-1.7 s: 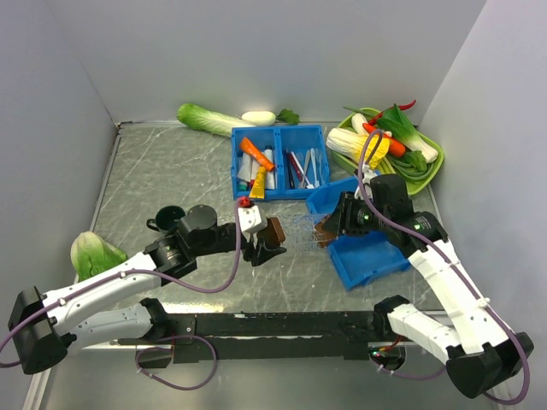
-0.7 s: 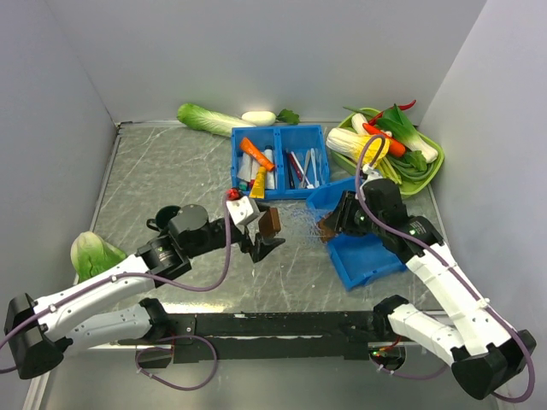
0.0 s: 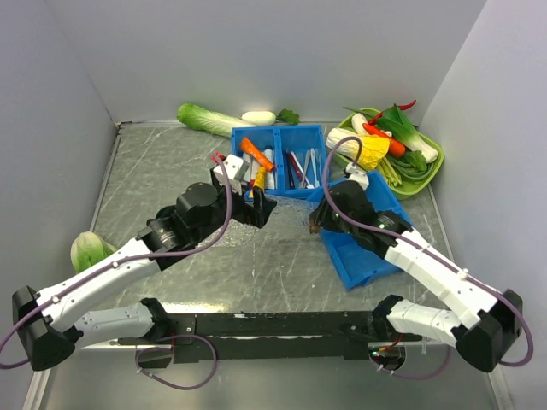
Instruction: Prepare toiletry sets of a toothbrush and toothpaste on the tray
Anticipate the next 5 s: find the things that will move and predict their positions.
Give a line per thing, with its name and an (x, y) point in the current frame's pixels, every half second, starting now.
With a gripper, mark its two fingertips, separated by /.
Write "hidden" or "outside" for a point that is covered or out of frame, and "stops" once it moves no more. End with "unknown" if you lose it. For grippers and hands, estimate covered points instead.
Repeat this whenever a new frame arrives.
clear holder with brown wooden ends: (286, 214) (279, 215) (270, 217) (260, 220) (259, 216) (277, 211) (277, 211) (277, 211) (277, 211) (274, 213) (270, 217)
robot's left gripper: (249, 188)/(276, 201) (237, 206)/(258, 211) (239, 210)/(254, 213) (229, 215)/(241, 217) (217, 215)/(227, 217) (223, 211)/(223, 211) (211, 177)/(233, 180) (193, 166)/(222, 167) stops
robot's right gripper: (314, 215)/(324, 217) (298, 216)/(308, 218) (298, 217)/(308, 219) (285, 221)/(295, 222) (266, 229)/(276, 229) (258, 227)/(269, 228) (282, 207)/(298, 209) (301, 205)/(315, 207) (297, 209)/(312, 211) (297, 209)/(307, 210) (296, 209)/(306, 210)

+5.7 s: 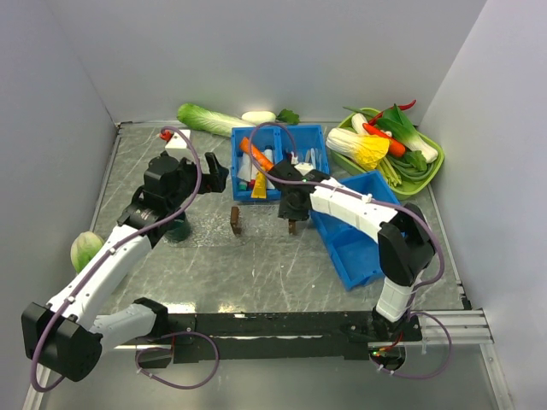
clear holder with brown wooden ends: (263, 222) (246, 220) (243, 220) (243, 220) (243, 219) (240, 219) (232, 221) (228, 222) (226, 222) (223, 221) (220, 222)
robot's left gripper: (199, 168)/(227, 170) (201, 169)/(229, 171) (201, 169)/(229, 171) (201, 169)/(229, 171) (202, 170)/(230, 172) (202, 170)/(230, 172) (202, 170)/(230, 172) (195, 169)/(223, 169) (175, 165)/(204, 161) stops
robot's right gripper: (286, 217)/(296, 218) (269, 215)/(269, 215) (270, 213)/(274, 213) (271, 212)/(280, 214) (270, 215)/(275, 216) (267, 215)/(272, 216) (257, 216)/(263, 216) (254, 216)/(259, 216) (253, 217)/(258, 217) (249, 214)/(254, 214) (244, 215)/(250, 215)

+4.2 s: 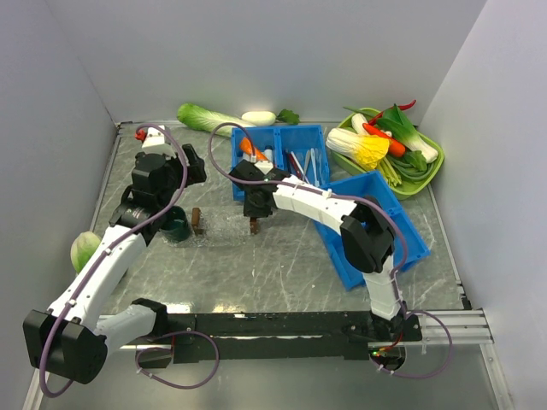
robot's left gripper: (172, 165)/(202, 160) (172, 165)/(202, 160) (172, 165)/(202, 160) (173, 165)/(203, 160) (173, 165)/(203, 161) (172, 164)/(201, 160) (179, 167)/(208, 164) (243, 180)/(266, 184) (247, 191)/(265, 192) (251, 197)/(265, 197) (253, 197)/(261, 196)
robot's right gripper: (251, 215)/(256, 216) (247, 214)/(252, 215) (245, 215)/(250, 215) (243, 215)/(250, 215) (235, 213)/(252, 213) (242, 203)/(263, 204) (289, 180)/(310, 182) (326, 203)/(346, 205) (325, 210)/(343, 211) stops

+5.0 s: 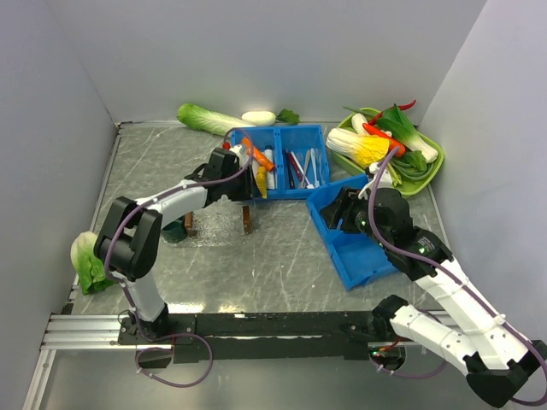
yellow toothpaste tube: (261, 183) (262, 182) (262, 182) (263, 182) (264, 183) hidden hidden hidden (265, 190) (275, 200) (266, 228)
robot's left gripper: (253, 197)/(261, 196) (255, 199)/(262, 198) (260, 195)/(260, 195) (259, 192)/(259, 192) (262, 189)/(262, 189) (262, 188)/(262, 188) (261, 187)/(261, 187) (259, 186)/(259, 186) (255, 183)/(262, 181) (238, 164)/(254, 168) (275, 209)/(275, 231)
robot's right gripper: (322, 210)/(339, 211) (321, 211)/(338, 212) (320, 211)/(337, 213) (313, 213)/(330, 213) (281, 201)/(297, 195) (268, 194)/(280, 188) (263, 196)/(275, 190) (263, 191)/(269, 187) (267, 191)/(267, 191) (285, 199)/(285, 199) (286, 229)/(286, 229)

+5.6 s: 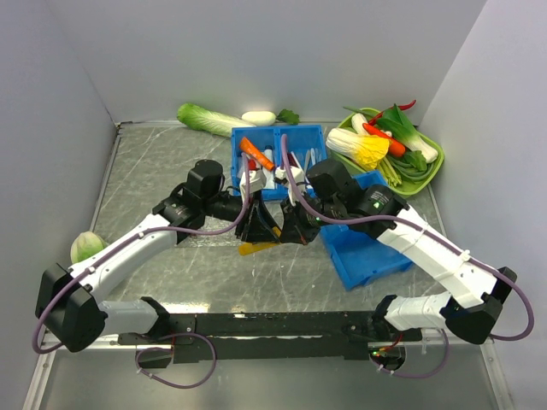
yellow toothpaste tube: (261, 243) (261, 248) (261, 250) (260, 251) (234, 229) (208, 206) (209, 208) (211, 213) (212, 220) (221, 228) (229, 239)
robot's left gripper: (280, 231)/(280, 240) (281, 232)/(281, 241) (281, 237)/(281, 237) (278, 232)/(278, 232) (233, 187)/(233, 187) (199, 181)/(199, 181) (198, 184)/(198, 184) (197, 191)/(197, 191) (195, 197)/(201, 196) (199, 212)/(215, 211) (212, 219)/(224, 219)
robot's right gripper: (281, 238)/(281, 238) (281, 241)/(281, 241) (282, 243)/(282, 243) (281, 245)/(294, 231) (311, 223)/(337, 214) (313, 218)/(338, 211) (240, 218)/(259, 204) (199, 234)/(214, 218) (206, 233)/(210, 228) (216, 240)/(219, 234) (227, 249)/(229, 244)

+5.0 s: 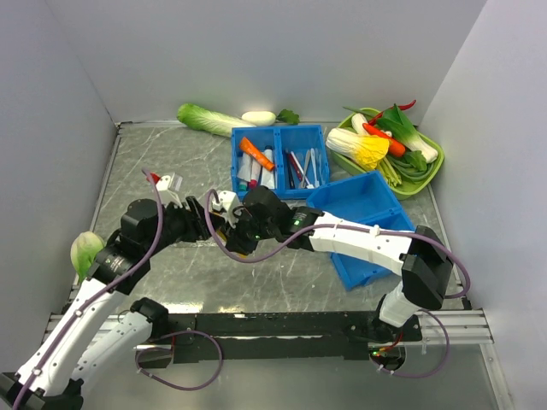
yellow toothpaste tube: (228, 239) (229, 238) (229, 235) (221, 227) (195, 201) (190, 201) (193, 202) (195, 205) (196, 209) (198, 211) (198, 214)
robot's left gripper: (210, 218)/(224, 218) (215, 221)/(223, 221) (220, 220)/(221, 220) (211, 211)/(211, 211) (188, 189)/(188, 189) (183, 189)/(183, 189) (187, 191)/(187, 191) (188, 193)/(188, 193) (190, 195)/(190, 195) (193, 198)/(193, 198) (195, 199)/(195, 199)
robot's right gripper: (226, 248)/(228, 242) (231, 250)/(233, 244) (232, 250)/(234, 245) (243, 255)/(252, 236) (289, 246)/(308, 231) (291, 248)/(311, 235) stops

